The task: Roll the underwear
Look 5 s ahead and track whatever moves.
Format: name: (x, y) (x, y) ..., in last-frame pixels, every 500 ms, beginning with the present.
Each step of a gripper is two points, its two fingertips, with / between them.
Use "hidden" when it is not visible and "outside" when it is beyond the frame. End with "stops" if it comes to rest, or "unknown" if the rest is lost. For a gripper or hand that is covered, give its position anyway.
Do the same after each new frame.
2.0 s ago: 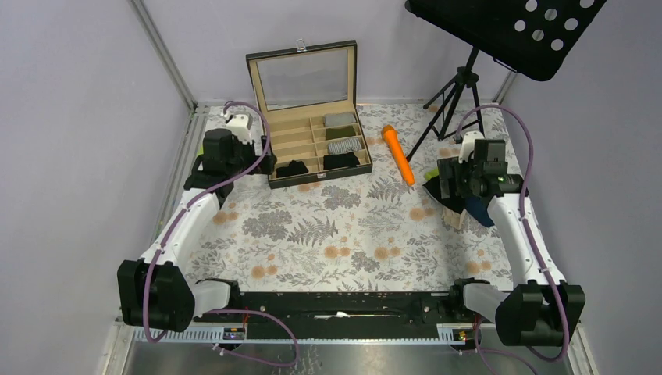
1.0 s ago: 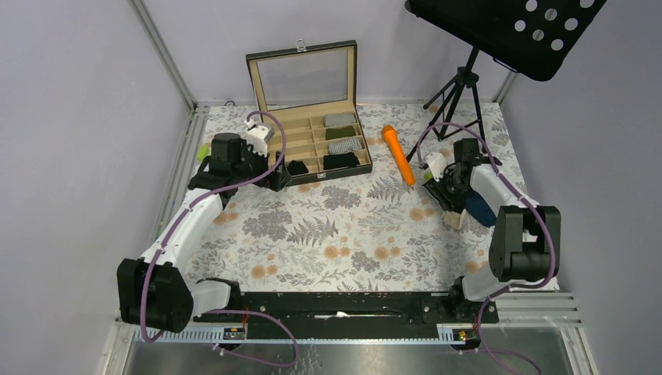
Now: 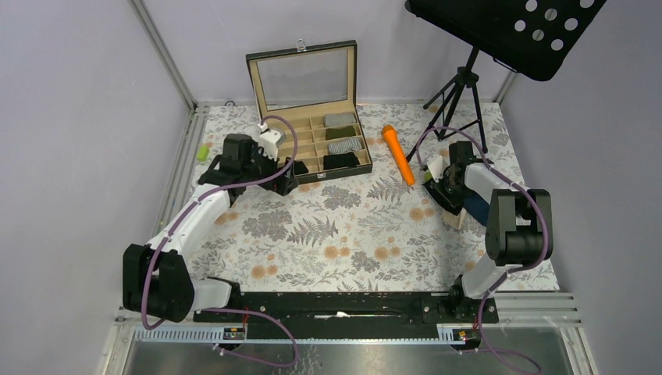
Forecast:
black underwear with white trim: (446, 193) (452, 182) (384, 203) (368, 235) (372, 247) stops
robot's left gripper: (276, 172)/(298, 183) (278, 167)/(298, 184) (285, 171)/(304, 191) (284, 188)/(303, 209) (300, 208)/(313, 223) (312, 215)/(324, 226) (318, 215)/(331, 225) (320, 218)/(333, 227) (322, 220)/(335, 229) (323, 211)/(335, 224) (327, 214)/(328, 236)
robot's right gripper: (451, 205)/(453, 203) (457, 171)/(457, 171) (392, 185)/(392, 185) (401, 197)/(408, 194) (409, 204)/(424, 201) (398, 215)/(407, 212) (390, 215)/(398, 209) (387, 218)/(393, 213) (392, 215)/(392, 215) (392, 199)/(392, 199) (396, 211)/(396, 211)

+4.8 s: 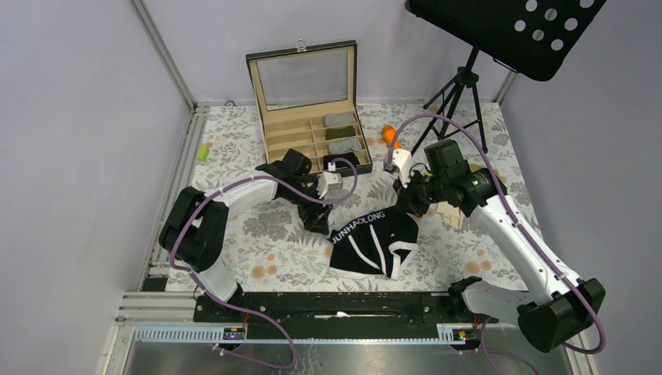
black underwear with white trim: (374, 242) (374, 244) (375, 244) (350, 191) (353, 233) (355, 261) stops
robot's left gripper: (324, 215)/(329, 233) (336, 217)/(331, 239) (336, 228)/(336, 232) (312, 201)/(313, 201) (302, 207)/(308, 214) (292, 205)/(307, 210) (283, 245)/(299, 245) (301, 247)/(309, 248) (297, 236)/(304, 238) (297, 236)/(308, 239) (296, 242)/(306, 244)
robot's right gripper: (396, 207)/(396, 207) (398, 215)/(398, 215) (400, 213)/(400, 213) (386, 176)/(386, 176) (386, 199)/(386, 199) (409, 183)/(425, 181) (402, 208)/(412, 206) (399, 214)/(408, 212) (393, 219)/(401, 217) (382, 215)/(390, 212) (390, 214)/(390, 214)

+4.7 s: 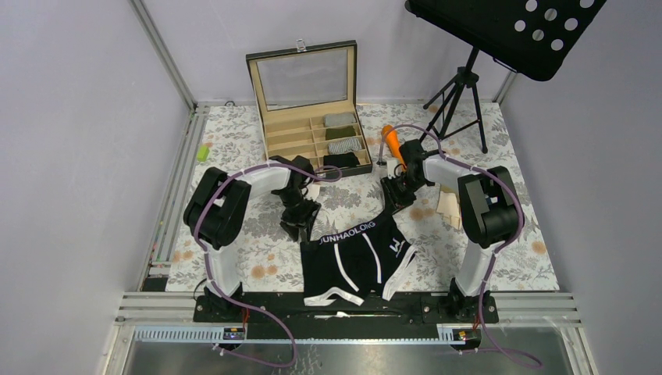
black underwear with white trim: (355, 261) (358, 254) (361, 246) (362, 244) (360, 242) (352, 229) stops
robot's left gripper: (298, 240)/(308, 242) (299, 243)/(307, 245) (309, 213)/(313, 215) (304, 212)/(314, 216) (311, 217)/(312, 218) (301, 205)/(302, 205) (292, 195)/(301, 198) (291, 203)/(302, 205) (299, 201)/(305, 202) (303, 201)/(303, 201) (296, 201)/(297, 201)
robot's right gripper: (386, 215)/(389, 214) (394, 214)/(394, 214) (407, 205)/(409, 205) (404, 211)/(411, 210) (404, 210)/(411, 210) (400, 197)/(401, 197) (402, 198)/(410, 196) (404, 217)/(414, 210) (404, 217)/(414, 209) (383, 225)/(388, 214) (312, 250)/(310, 240)

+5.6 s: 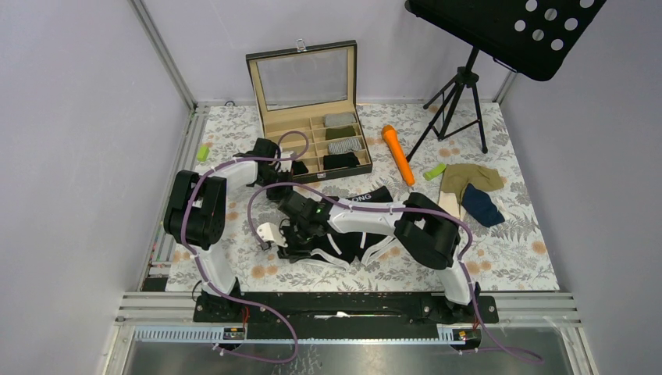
black underwear with white trim: (346, 227) (345, 227) (333, 228) (320, 231) (330, 232) (341, 234) stops
robot's left gripper: (294, 206)/(295, 206) (294, 206)/(295, 206) (282, 199)/(282, 199) (293, 183)/(294, 183) (331, 179)/(331, 179) (344, 191)/(344, 191) (353, 193)/(353, 193) (359, 172)/(370, 175) (318, 209)/(325, 210) (324, 224)/(330, 226) (330, 191)/(338, 195)
robot's right gripper: (291, 262)/(287, 252) (289, 261)/(286, 254) (264, 247)/(264, 247) (283, 239)/(283, 239) (330, 229)/(330, 229) (357, 245)/(357, 245) (362, 248)/(363, 247) (376, 236)/(381, 225) (359, 204)/(363, 202) (368, 201)/(368, 201) (381, 203)/(383, 203)

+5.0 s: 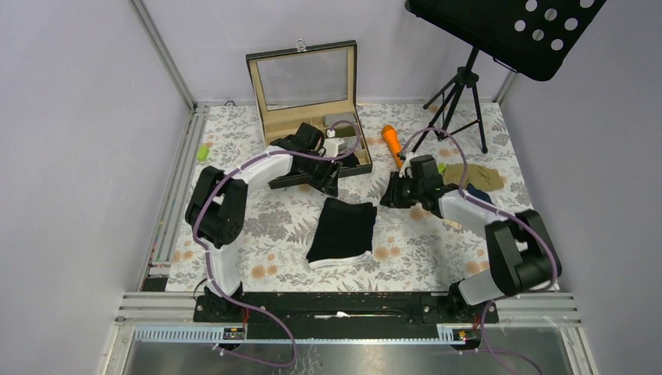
robot's left gripper: (330, 191)/(337, 195) (345, 201)/(352, 206) (381, 195)/(388, 205) (335, 222)/(339, 233) (321, 235)/(322, 246) (320, 195)/(318, 211) (315, 210)/(326, 217) (312, 211)/(323, 217) (320, 196)/(329, 205) (309, 173)/(328, 192) (299, 204)/(314, 221)
robot's right gripper: (381, 201)/(384, 201) (403, 189)/(410, 189) (417, 186)/(425, 187) (386, 197)/(394, 193) (375, 217)/(377, 216) (371, 210)/(376, 208) (359, 191)/(363, 188) (354, 204)/(355, 204) (374, 211)/(374, 211) (375, 203)/(387, 185) (379, 243)/(378, 227)

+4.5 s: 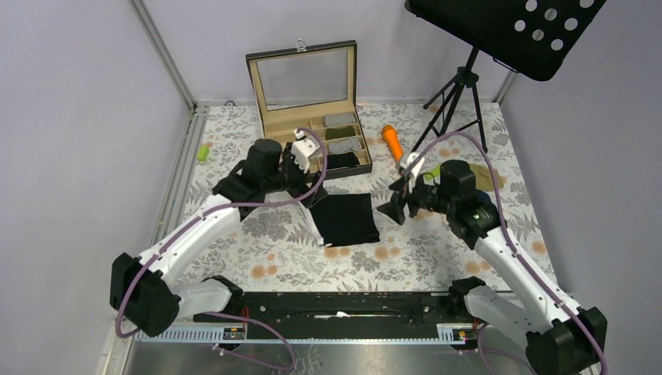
black underwear with white trim: (342, 220) (342, 220) (342, 220) (343, 220) (345, 221) (346, 223) (346, 224) (347, 224) (348, 225) (352, 226) (356, 223)
robot's left gripper: (309, 174)/(327, 193) (298, 203)/(313, 220) (294, 202)/(309, 219) (293, 202)/(304, 219) (315, 226)/(318, 246) (322, 233)/(324, 252) (319, 239)/(319, 246) (319, 245)/(319, 246) (322, 244)/(322, 252) (322, 243)/(322, 244) (327, 228)/(327, 229)
robot's right gripper: (377, 207)/(387, 188) (378, 243)/(377, 227) (376, 248)/(372, 237) (370, 237)/(370, 237) (369, 249)/(369, 249) (369, 250)/(369, 250) (369, 251)/(369, 251) (369, 250)/(369, 250) (369, 251)/(369, 251) (371, 249)/(371, 249) (377, 244)/(377, 244)

